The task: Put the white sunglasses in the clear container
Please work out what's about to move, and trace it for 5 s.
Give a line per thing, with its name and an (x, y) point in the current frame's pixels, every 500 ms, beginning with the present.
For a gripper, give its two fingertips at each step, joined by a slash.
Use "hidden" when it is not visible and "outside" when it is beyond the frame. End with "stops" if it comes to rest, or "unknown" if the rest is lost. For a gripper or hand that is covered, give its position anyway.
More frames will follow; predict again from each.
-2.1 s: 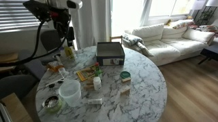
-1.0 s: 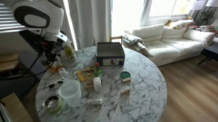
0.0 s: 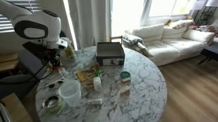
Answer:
white sunglasses: (55, 83) (55, 83) (55, 83) (55, 83) (55, 83) (55, 84) (56, 84) (58, 79) (62, 70) (67, 59) (71, 55)
gripper: (54, 69)/(45, 63) (55, 71)/(46, 66) (54, 79)/(44, 72) (58, 83)/(49, 77) (63, 84)/(54, 79) (65, 83)/(58, 80) (64, 81)/(62, 80) (65, 80)/(64, 79) (69, 68)/(68, 68) (72, 55)/(71, 55) (75, 47)/(75, 47)

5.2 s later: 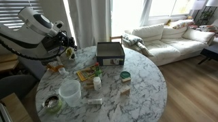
white sunglasses: (72, 54) (72, 55) (72, 55) (72, 55) (72, 56) (72, 59) (73, 60) (74, 59) (76, 57) stops
gripper: (77, 48)/(76, 48) (77, 49)/(76, 49) (77, 49)/(76, 49) (76, 49)/(76, 49) (75, 50)/(74, 51) (75, 54)/(74, 54) (75, 55)/(74, 55) (77, 53)/(74, 55) (78, 52)/(74, 53) (80, 47)/(74, 49) (81, 46)/(74, 45)

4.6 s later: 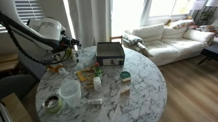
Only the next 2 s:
gripper: (81, 46)/(74, 48) (81, 48)/(73, 46) (72, 53)/(63, 50) (70, 55)/(60, 51) (70, 42)/(59, 38)

